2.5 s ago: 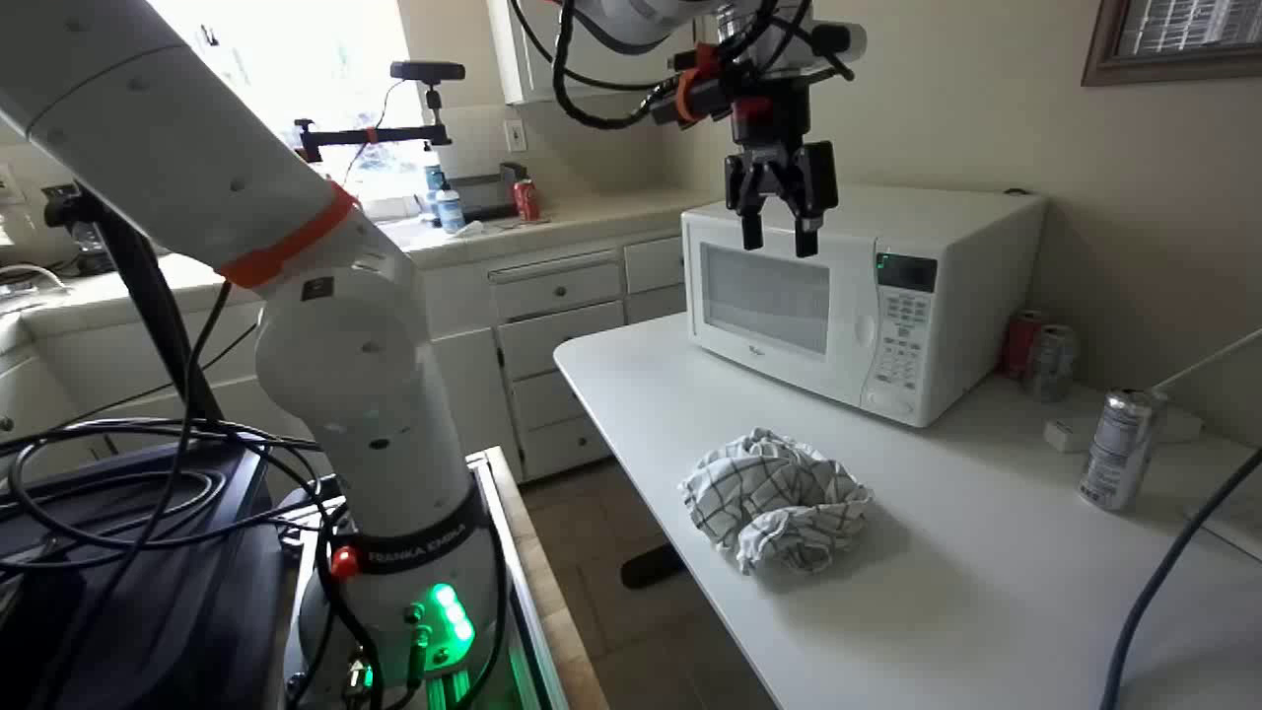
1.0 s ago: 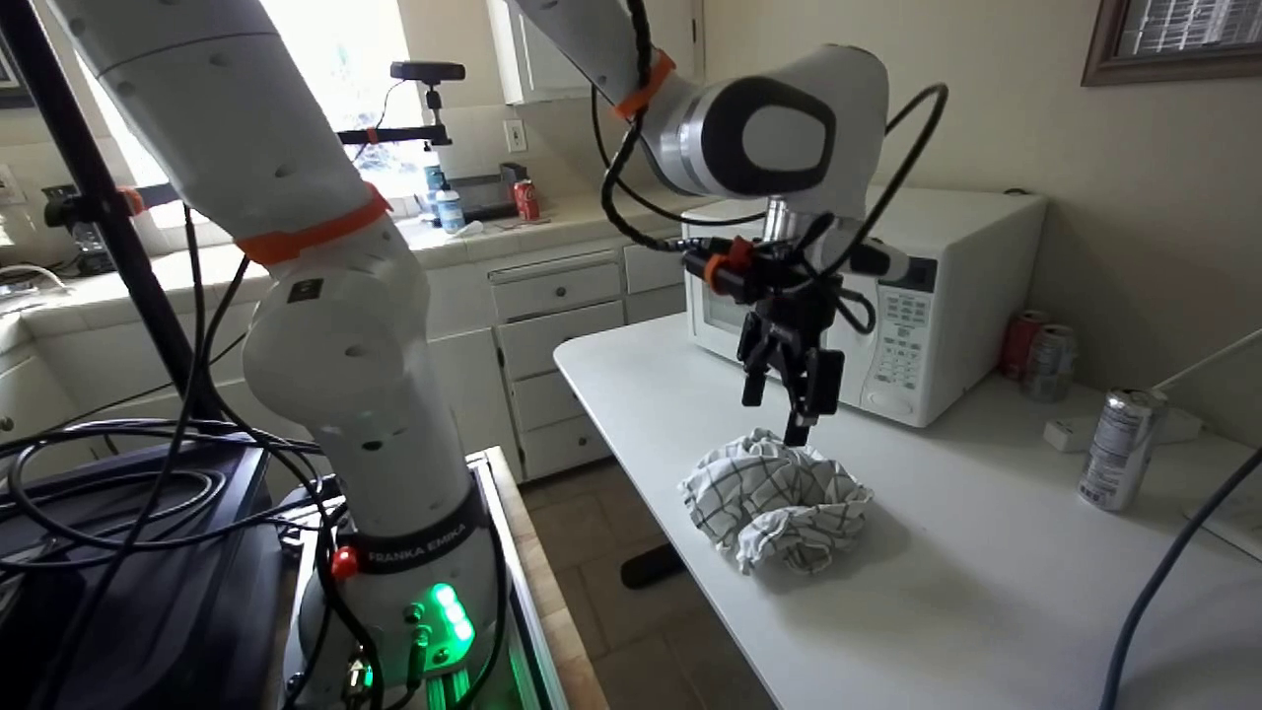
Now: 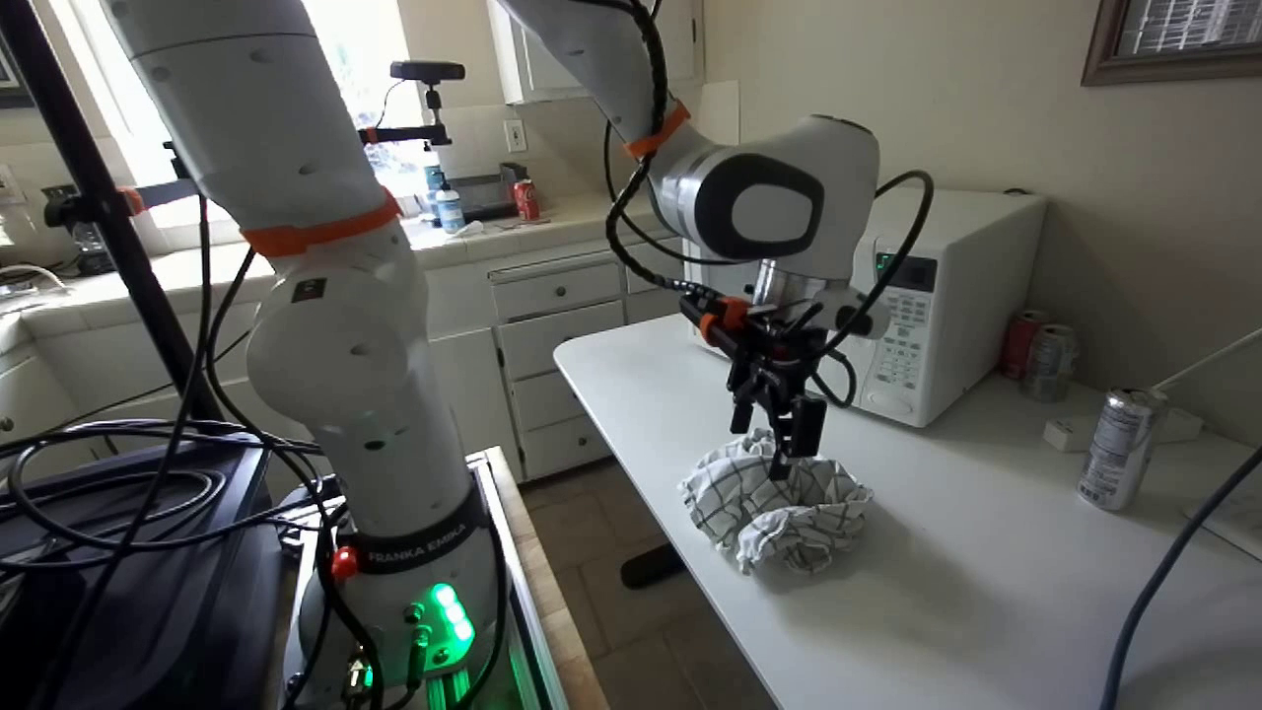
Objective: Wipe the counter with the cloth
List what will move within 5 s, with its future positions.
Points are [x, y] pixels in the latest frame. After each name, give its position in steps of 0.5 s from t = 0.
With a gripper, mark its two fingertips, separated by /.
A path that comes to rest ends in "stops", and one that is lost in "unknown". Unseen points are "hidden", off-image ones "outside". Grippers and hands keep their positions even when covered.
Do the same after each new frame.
white checkered cloth: [775, 501] [775, 505] [775, 507] [775, 511] [780, 502] [798, 472] [821, 443] [881, 421] [975, 511] [1014, 624] [1019, 608]
gripper: [778, 478]/[740, 436] [767, 497]/[731, 452] [777, 478]/[736, 440] [793, 494]/[762, 470] [768, 494]/[762, 489] [809, 394]/[803, 392] [826, 372]/[820, 370] [882, 357]/[875, 354] [1003, 460]/[995, 456] [1048, 598]/[1040, 591] [1022, 640]/[1015, 632]

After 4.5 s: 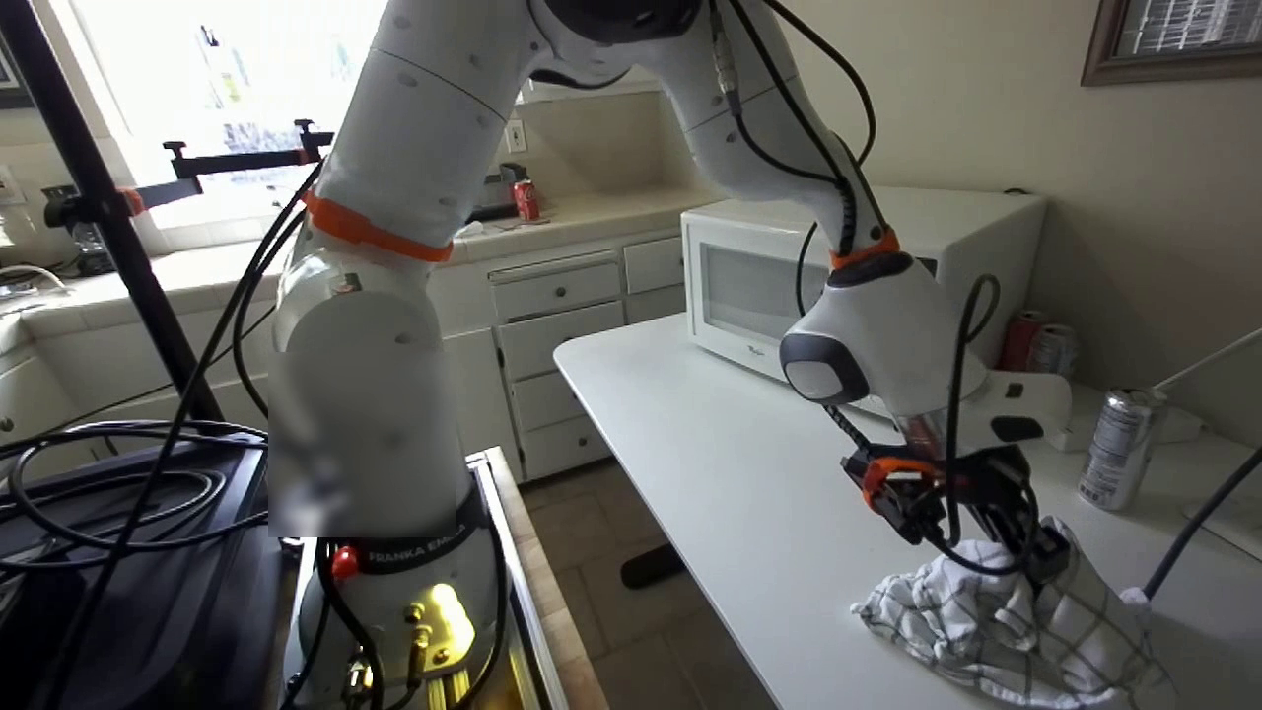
white checkered cloth: [1014, 625] [1018, 609] [1023, 578] [1000, 545] [922, 540] [904, 582] [966, 639] [985, 633] [1029, 580] [978, 566] [927, 552]
gripper: [1050, 590]/[1042, 583] [1022, 643]/[1014, 635] [1042, 547]/[1034, 542] [1034, 544]/[1026, 540] [931, 533]/[924, 528] [915, 568]/[909, 562] [1006, 634]/[998, 627] [1037, 630]/[1029, 623] [1071, 558]/[1064, 551] [1032, 529]/[1026, 523] [931, 501]/[926, 495]

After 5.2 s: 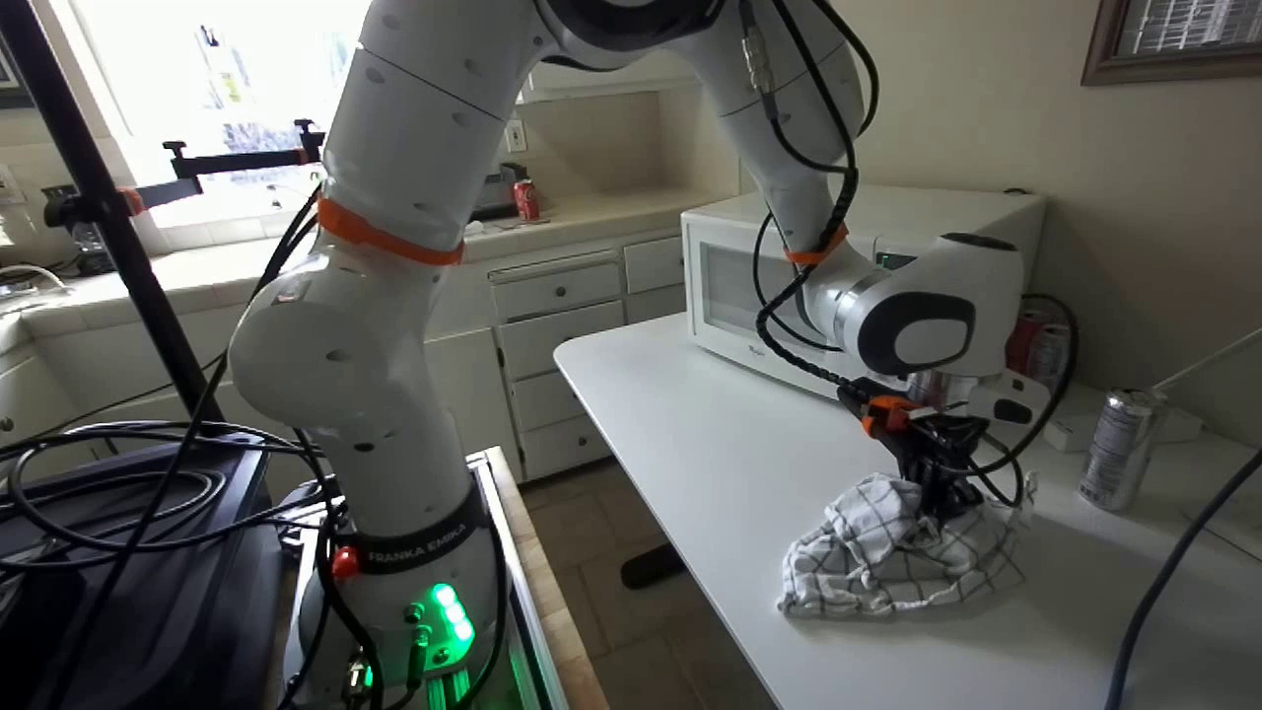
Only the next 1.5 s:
white checkered cloth: [907, 546] [924, 635] [938, 646] [940, 645]
gripper: [926, 526]/[921, 520] [955, 631]/[948, 623] [1009, 576]/[971, 546] [967, 458]/[904, 423]

